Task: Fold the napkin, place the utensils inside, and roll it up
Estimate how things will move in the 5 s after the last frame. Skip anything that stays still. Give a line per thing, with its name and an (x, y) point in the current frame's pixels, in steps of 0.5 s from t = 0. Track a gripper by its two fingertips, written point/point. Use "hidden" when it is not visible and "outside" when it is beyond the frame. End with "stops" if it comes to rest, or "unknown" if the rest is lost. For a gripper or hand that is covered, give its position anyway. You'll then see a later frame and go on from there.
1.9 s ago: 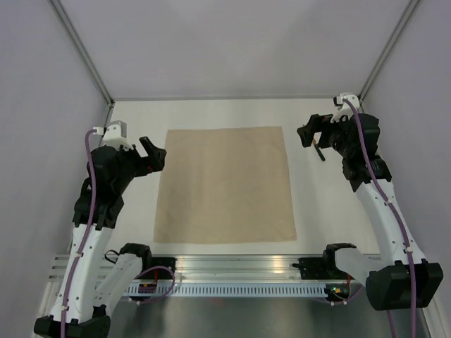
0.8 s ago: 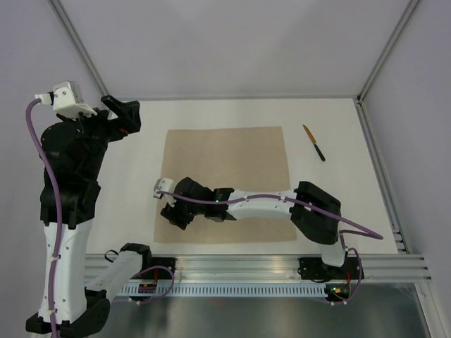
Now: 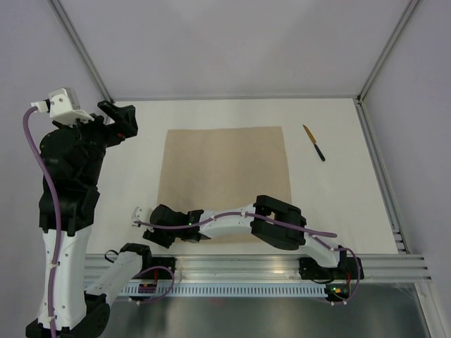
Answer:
beige cloth napkin: (225, 187) (225, 187) (224, 187) (228, 183) (235, 176) (240, 172) (244, 168) (246, 167) stops
robot's left gripper: (104, 115)/(132, 106) (106, 117)/(133, 108) (103, 118)/(131, 108) (106, 121)/(134, 112) (113, 122)/(140, 114) (117, 120)/(143, 111) (123, 119)/(148, 112) (127, 119)/(152, 112) stops
robot's right gripper: (156, 240)/(160, 230) (156, 234)/(157, 232) (157, 227)/(157, 227) (166, 195)/(166, 195) (206, 168)/(206, 168) (232, 151)/(232, 151) (246, 138)/(246, 138) (257, 132)/(257, 132) (263, 130)/(263, 130) (266, 132)/(266, 132) (269, 133)/(269, 133)

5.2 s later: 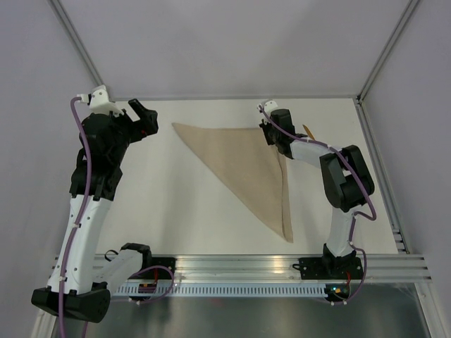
robot's left gripper: (130, 120)/(154, 112) (132, 122)/(156, 114) (132, 122)/(156, 114) (134, 125)/(158, 117) (137, 134)/(160, 126) (142, 138)/(164, 131) stops
robot's right gripper: (270, 132)/(270, 132) (272, 130)/(272, 130) (273, 127)/(273, 127) (269, 129)/(281, 124) (302, 128)/(312, 126) (315, 146)/(325, 144) (316, 146)/(326, 144) (311, 143)/(319, 142) (308, 146)/(313, 145) stops

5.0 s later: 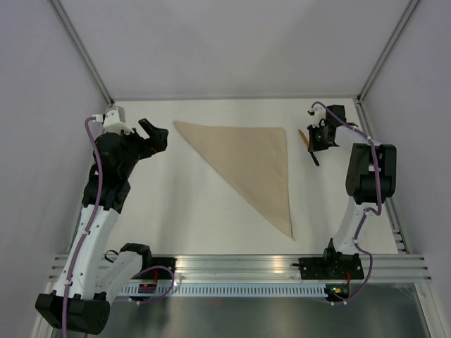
gold knife with dark handle: (309, 148) (287, 141) (241, 159) (233, 167) (226, 174) stops
robot's left gripper: (144, 137)/(165, 130) (144, 137)/(166, 130) (143, 135)/(165, 128) (143, 136)/(164, 129) (142, 136)/(164, 129) (142, 136)/(164, 129) (144, 137)/(166, 131) (152, 133)/(172, 129) (215, 163)/(235, 177) (258, 208)/(267, 231) (281, 228)/(284, 247)
robot's right gripper: (311, 149)/(311, 149) (303, 140)/(303, 140) (245, 160)/(245, 160) (230, 173)/(230, 173) (229, 175)/(230, 175) (230, 176)/(230, 176) (228, 176)/(231, 175) (223, 173)/(235, 165) (288, 118)/(303, 116) (312, 129)/(327, 129) (312, 130)/(325, 130)

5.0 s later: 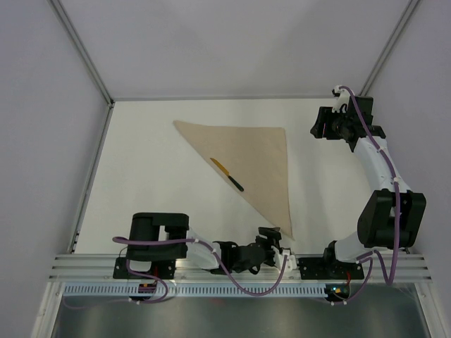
beige cloth napkin: (249, 163) (249, 163) (249, 163) (249, 163) (249, 163) (248, 159) (245, 155) (242, 153) stops
robot's left gripper: (281, 228)/(284, 247) (288, 235)/(289, 249) (290, 233)/(293, 245) (291, 236)/(291, 240) (292, 235)/(292, 235) (288, 200)/(288, 200) (249, 164)/(249, 164) (226, 156)/(226, 156) (218, 157)/(218, 157) (213, 156)/(213, 156) (212, 157)/(212, 157)
robot's right gripper: (312, 130)/(325, 130) (313, 129)/(325, 129) (313, 129)/(324, 129) (313, 130)/(323, 130) (313, 130)/(323, 130) (312, 131)/(323, 131) (310, 132)/(320, 132) (308, 133)/(318, 133) (306, 134)/(316, 134) stops

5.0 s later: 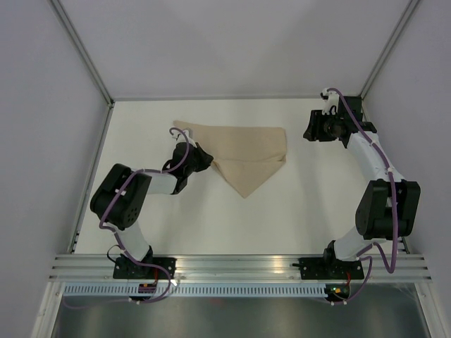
robot's left gripper: (212, 157)/(212, 157) (202, 156)/(209, 153) (177, 126)/(184, 121) (173, 130)/(181, 124) (176, 129)/(181, 124) (179, 128)/(180, 127) (182, 125)/(182, 125) (185, 125)/(185, 125) (184, 124)/(184, 124) (189, 124)/(189, 124) (231, 143)/(231, 143)
robot's right gripper: (305, 135)/(315, 135) (304, 136)/(315, 135) (280, 144)/(288, 142) (253, 152)/(257, 151) (236, 155)/(239, 155) (216, 163)/(219, 163) (212, 165)/(215, 165) (209, 162)/(212, 163) (210, 161)/(214, 161) (223, 156)/(227, 153) (256, 149)/(261, 146)

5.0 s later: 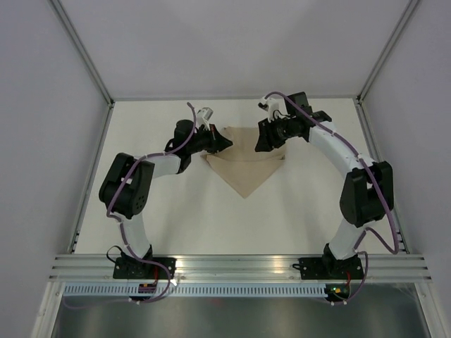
robot's left gripper: (232, 143)/(232, 143) (232, 156)/(232, 156) (234, 137)/(234, 137) (223, 132)/(223, 132) (228, 138)/(228, 138) (238, 164)/(238, 164) (241, 185)/(241, 185) (241, 185)/(244, 188) (247, 182)/(252, 186) (230, 125)/(234, 126) (209, 142)/(209, 142)
robot's right gripper: (256, 149)/(261, 146) (266, 155)/(272, 151) (269, 156)/(274, 152) (270, 158)/(276, 153) (270, 159)/(276, 154) (272, 162)/(278, 157) (272, 165)/(278, 160) (274, 168)/(280, 163) (274, 171)/(281, 168) (277, 172)/(282, 170) (279, 170)/(283, 168)

